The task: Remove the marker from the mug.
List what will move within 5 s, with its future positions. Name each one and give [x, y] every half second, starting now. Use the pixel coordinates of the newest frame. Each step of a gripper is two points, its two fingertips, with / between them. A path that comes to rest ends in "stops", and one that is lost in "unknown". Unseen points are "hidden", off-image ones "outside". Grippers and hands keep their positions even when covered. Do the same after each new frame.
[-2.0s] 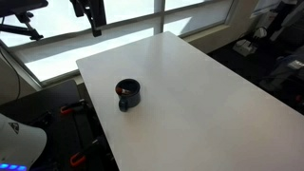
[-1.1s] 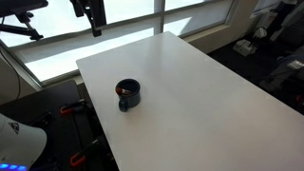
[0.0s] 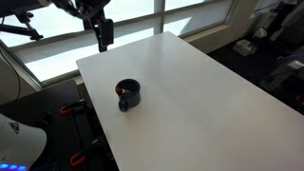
gripper: [104, 50]/[89, 31] [105, 53]/[90, 33] [109, 60]/[95, 40] [117, 61]/[103, 42] [118, 68]/[105, 49] [120, 78]/[108, 59] [119, 80]/[108, 62] [129, 84]/[119, 66] [131, 85]/[120, 68] [127, 88]/[117, 71] [127, 89]/[117, 72]

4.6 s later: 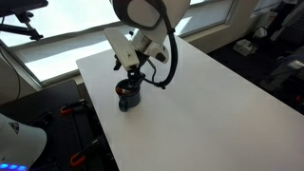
marker with red cap: [126, 92] [126, 92] [126, 92] [126, 92] [126, 92] [126, 92] [126, 91] [128, 87] [133, 67] [140, 58] [145, 65]
gripper: [127, 88]/[117, 71] [127, 90]/[117, 73] [125, 95]/[116, 77] [124, 96]/[116, 79] [124, 98]/[116, 80] [121, 99]/[116, 87] [119, 96]/[117, 92] [119, 94]/[118, 91] [127, 72]/[124, 69] [130, 55]/[127, 52] [136, 70]/[133, 66]

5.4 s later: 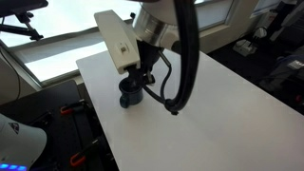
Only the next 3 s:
gripper: [133, 85]/[131, 81] [132, 98]/[131, 94] [134, 112]/[133, 107] [137, 118]/[136, 113] [137, 117]/[136, 113] [135, 116]/[134, 111] [133, 113]/[132, 109]

